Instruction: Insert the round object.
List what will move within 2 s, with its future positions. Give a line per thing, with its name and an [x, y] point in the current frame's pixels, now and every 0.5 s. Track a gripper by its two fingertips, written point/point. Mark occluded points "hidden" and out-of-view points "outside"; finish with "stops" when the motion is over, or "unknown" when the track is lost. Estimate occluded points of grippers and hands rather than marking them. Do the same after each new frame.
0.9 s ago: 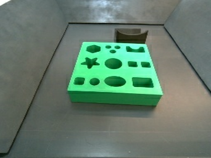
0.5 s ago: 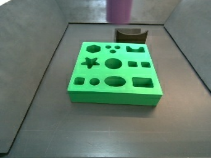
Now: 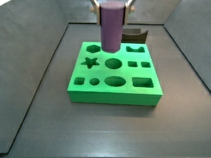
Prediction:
purple cylinder: [112, 26] [119, 44] [117, 51] [114, 58] [113, 62]
robot gripper: [99, 24]/[125, 25] [108, 43]/[131, 43] [106, 50]/[128, 51] [104, 58]/[125, 59] [103, 63]/[123, 64]

